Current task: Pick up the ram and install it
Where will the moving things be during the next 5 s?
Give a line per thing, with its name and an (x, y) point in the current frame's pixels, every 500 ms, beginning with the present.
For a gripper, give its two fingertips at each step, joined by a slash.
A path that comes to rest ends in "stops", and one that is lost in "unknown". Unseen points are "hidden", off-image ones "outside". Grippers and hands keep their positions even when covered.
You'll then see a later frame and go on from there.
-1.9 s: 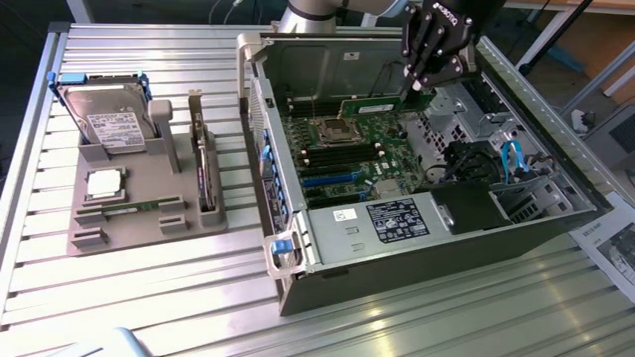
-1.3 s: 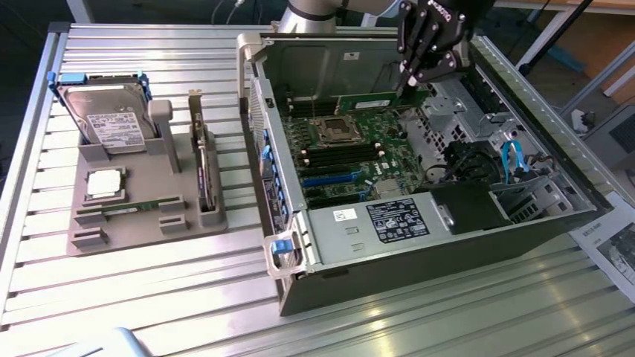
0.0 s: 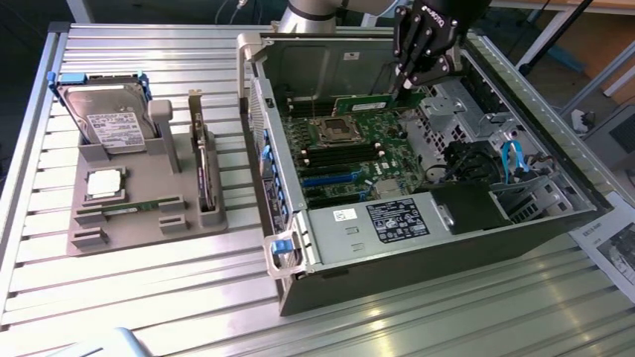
green RAM stick: (378, 103) (378, 103) (377, 103) (376, 103) (373, 98) (370, 95) (368, 95) (367, 96) (364, 100) (362, 105) (360, 109)
black robot gripper: (398, 101)/(396, 97) (398, 101)/(396, 97) (397, 101)/(395, 97) (395, 101)/(393, 97) (391, 95)/(389, 91) (388, 93)/(386, 89) (385, 92)/(383, 88) (383, 93)/(380, 89) (380, 97)/(378, 93) (378, 102)/(376, 98) (375, 107)/(374, 103)

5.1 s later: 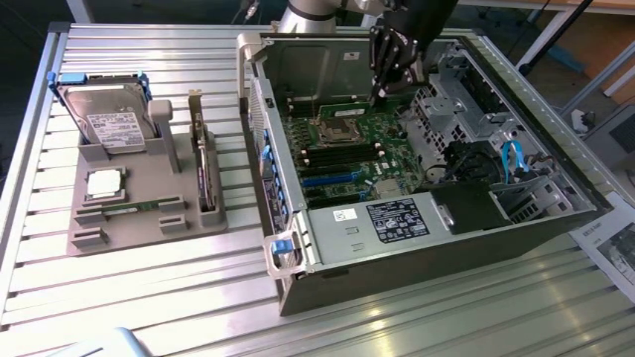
green RAM stick: (359, 110) (357, 115) (355, 120) (353, 125) (352, 129) (351, 131) (350, 134) stops
black robot gripper: (375, 108)/(373, 104) (373, 113)/(371, 109) (371, 118)/(369, 114) (368, 123)/(366, 119) (367, 127)/(365, 123) (366, 129)/(364, 125) (365, 132)/(363, 128) (365, 132)/(363, 128) stops

